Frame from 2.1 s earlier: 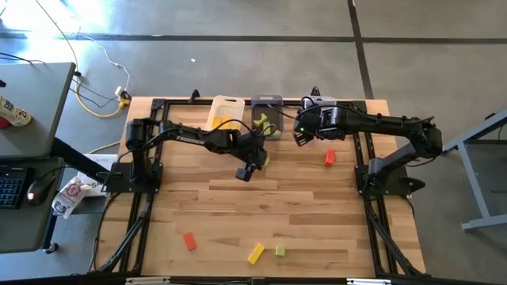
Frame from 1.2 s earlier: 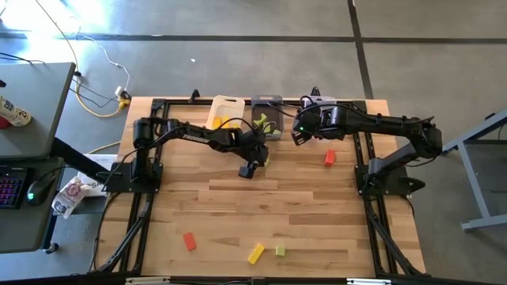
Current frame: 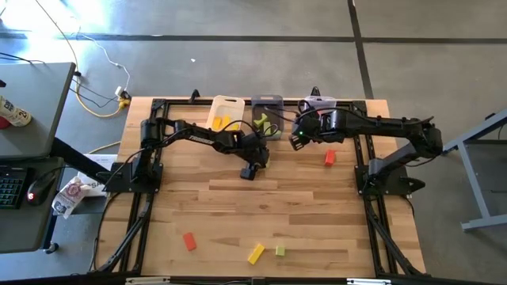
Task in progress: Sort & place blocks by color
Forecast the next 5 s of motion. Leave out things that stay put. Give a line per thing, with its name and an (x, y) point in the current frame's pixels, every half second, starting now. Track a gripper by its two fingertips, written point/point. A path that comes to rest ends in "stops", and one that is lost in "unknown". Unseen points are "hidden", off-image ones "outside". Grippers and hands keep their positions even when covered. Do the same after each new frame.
green block: (265, 161) hidden hidden hidden (261, 116) (262, 117) (262, 120) (260, 128) stops
small black camera: hidden hidden hidden hidden (227, 264) (227, 264) (228, 264) (228, 264) (225, 264) (214, 274) (205, 282)
robot's left gripper: (263, 160)/(261, 168) (263, 161)/(262, 167) (263, 161)/(262, 165) (266, 148)/(265, 152) (263, 123)/(264, 127) (260, 117)/(262, 121) (261, 121)/(262, 125) (260, 120)/(263, 126) (259, 117)/(263, 125) (248, 111)/(252, 121) (241, 128)/(243, 138)
robot's right gripper: (302, 133)/(310, 129) (301, 134)/(310, 130) (299, 141)/(307, 136) (296, 155)/(304, 150) (295, 162)/(304, 157) (295, 163)/(304, 158) (295, 162)/(304, 157) (295, 162)/(304, 157) (301, 164)/(310, 161) (316, 163)/(325, 160) (326, 162)/(335, 159)

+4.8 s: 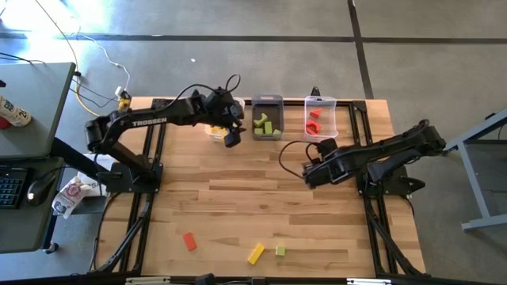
robot's left gripper: (243, 120)/(246, 130) (239, 138)/(241, 148) (238, 148)/(239, 159) (238, 148)/(239, 159) (238, 149)/(239, 160) (236, 156)/(236, 166) stops
robot's right gripper: (320, 162)/(330, 159) (330, 162)/(340, 159) (341, 160)/(350, 157) (339, 157)/(349, 155) (324, 159)/(333, 158) (324, 159)/(334, 159) (328, 163)/(337, 163) (326, 157)/(335, 158) (327, 161)/(335, 161) (329, 161)/(333, 161) (311, 164)/(316, 163)

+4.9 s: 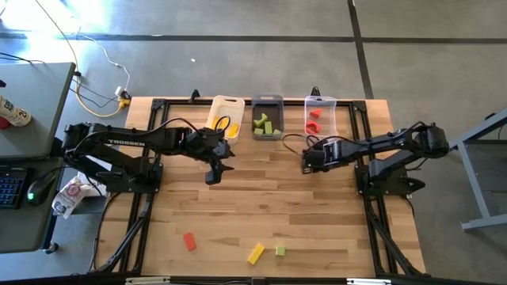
robot's left gripper: (234, 157)/(234, 168) (234, 157)/(234, 168) (234, 157)/(234, 168) (233, 157)/(233, 168) (230, 159)/(230, 169) (231, 159)/(230, 169) (230, 159)/(230, 170) (229, 159)/(229, 170) (222, 170)/(222, 181) (222, 180)/(221, 191) (225, 180)/(224, 191)
robot's right gripper: (315, 165)/(319, 165) (303, 148)/(307, 147) (311, 125)/(315, 123) (319, 122)/(323, 121) (318, 129)/(322, 128) (316, 129)/(325, 127) (311, 127)/(321, 125) (295, 142)/(304, 138) (282, 162)/(289, 155) (275, 188)/(280, 179) (270, 213)/(272, 202)

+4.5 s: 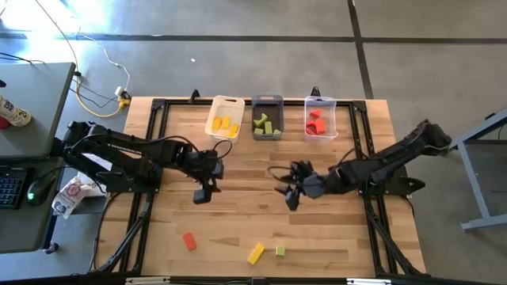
robot's right gripper: (275, 188)/(280, 179) (270, 213)/(272, 202) (268, 219)/(268, 206) (266, 222)/(265, 208) (268, 233)/(266, 219) (276, 254)/(274, 241) (279, 255)/(278, 243) (281, 257)/(281, 245) (281, 257)/(281, 245) stops

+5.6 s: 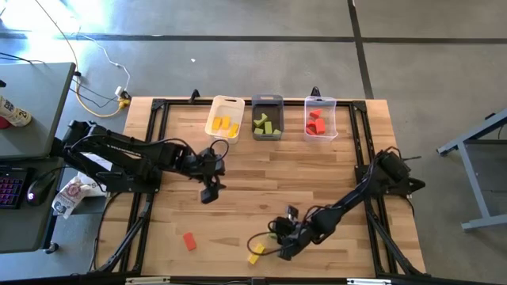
green cube: (274, 234) (271, 206) (267, 169) (270, 130) hidden hidden hidden (261, 121) hidden hidden (262, 127)
robot's left gripper: (224, 176)/(226, 186) (220, 177)/(220, 188) (213, 181)/(213, 193) (208, 194)/(208, 206) (199, 207)/(199, 218) (193, 217)/(189, 229) (190, 222)/(185, 234) (190, 230)/(184, 242) (190, 234)/(183, 244) (191, 234)/(184, 244) (189, 237)/(186, 241)
robot's right gripper: (272, 236)/(273, 232) (269, 211)/(271, 206) (267, 172)/(269, 168) (272, 135)/(275, 132) (272, 123)/(276, 120) (271, 126)/(275, 124) (270, 127)/(275, 124) (263, 125)/(271, 120) (256, 129)/(263, 123) (254, 134)/(261, 127) (250, 155)/(257, 147)

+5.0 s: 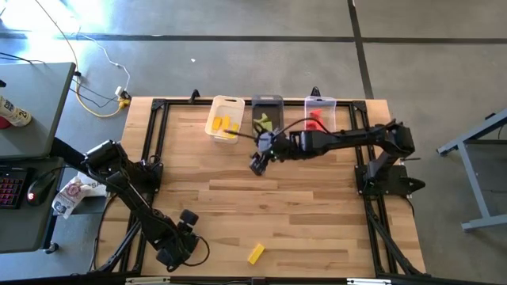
flat red block: hidden hidden (205, 239) (214, 230) (225, 224) (242, 217) (254, 207) (259, 200) (260, 197) (265, 195) (273, 192)
robot's left gripper: (189, 237)/(186, 241) (194, 238)/(191, 243) (203, 230)/(200, 235) (210, 221)/(209, 226) (222, 217)/(220, 222) (240, 211)/(239, 217) (255, 202)/(254, 208) (260, 196)/(261, 202) (260, 192)/(260, 198) (259, 189)/(260, 197) (258, 188)/(260, 198)
robot's right gripper: (250, 155)/(257, 147) (250, 182)/(255, 173) (252, 199)/(257, 190) (253, 207)/(258, 197) (255, 211)/(260, 202) (256, 211)/(262, 202) (259, 208)/(266, 200) (259, 203)/(267, 196) (262, 200)/(264, 198) (267, 200)/(268, 199) (281, 191)/(281, 191)

